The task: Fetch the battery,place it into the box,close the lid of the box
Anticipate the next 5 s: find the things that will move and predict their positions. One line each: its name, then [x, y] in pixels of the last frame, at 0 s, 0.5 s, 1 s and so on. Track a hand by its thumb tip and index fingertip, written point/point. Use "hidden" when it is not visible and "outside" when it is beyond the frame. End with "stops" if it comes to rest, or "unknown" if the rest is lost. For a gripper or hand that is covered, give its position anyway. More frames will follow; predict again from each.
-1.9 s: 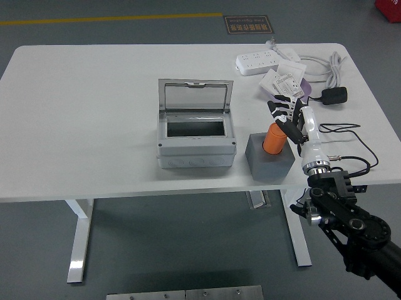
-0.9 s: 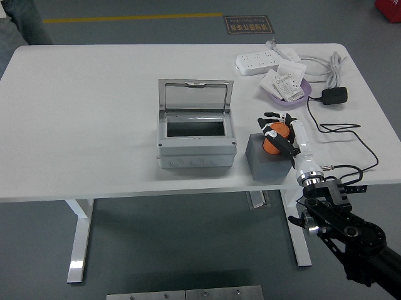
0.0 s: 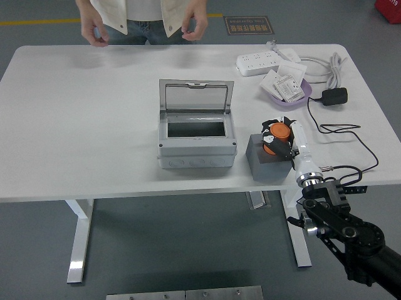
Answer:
orange cylindrical battery: [276, 139] [278, 137] [284, 127] [261, 116] [237, 112] [214, 111] [206, 113] [200, 115] [199, 119] [197, 127] [199, 128]
five-fingered robot hand: [265, 126]/[263, 124] [267, 124]/[264, 120] [271, 109]/[269, 104] [238, 106]/[235, 103] [214, 112]/[213, 104] [193, 116]/[190, 107] [184, 119]/[182, 110] [179, 122]/[177, 112] [177, 125]/[175, 113] [168, 118]/[167, 100] [158, 104]/[162, 78]
human hand on the left: [107, 39]/[104, 44] [144, 67]/[144, 74] [161, 94]/[152, 116] [168, 101]/[158, 118] stops
human hand on the right: [184, 31]/[184, 37] [219, 79]/[233, 94] [217, 99]/[237, 119] [218, 104]/[235, 118] stops

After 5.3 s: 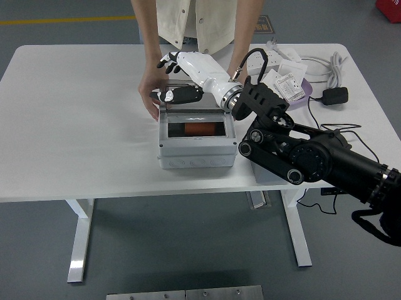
transparent hinged box lid: [195, 96] [195, 96] [195, 96] [196, 96] [196, 106] [197, 121] [197, 124] stops
five-fingered robot hand: [152, 95]/[159, 66] [174, 89]/[184, 66] [180, 88]/[190, 65] [181, 97]/[190, 73] [182, 112]/[193, 95] [185, 125]/[194, 112] [199, 126]/[207, 114] [209, 106]/[221, 96] [245, 87]/[246, 72] [277, 84]/[279, 64] [291, 88]/[296, 65]
human hand on the left: [169, 103]/[158, 119] [169, 103]/[158, 119] [169, 103]/[158, 119] [169, 103]/[158, 119] [169, 103]/[158, 119] [169, 105]/[158, 119] [159, 74]/[151, 92] [101, 40]/[95, 49] outside outside outside
human hand on the right: [219, 104]/[235, 119] [219, 105]/[234, 119] [219, 105]/[234, 119] [219, 105]/[234, 119] [219, 105]/[235, 119] [221, 102]/[237, 116] [224, 87]/[243, 95] outside outside outside outside

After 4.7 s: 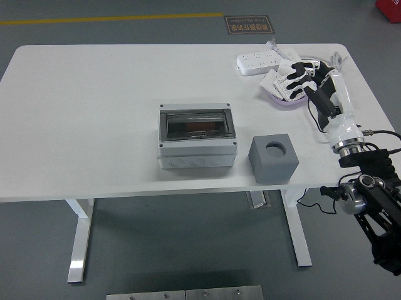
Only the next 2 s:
five-fingered robot hand: [288, 88]/[293, 66] [293, 88]/[298, 65] [289, 87]/[296, 65] [283, 92]/[287, 71] [280, 94]/[283, 73]

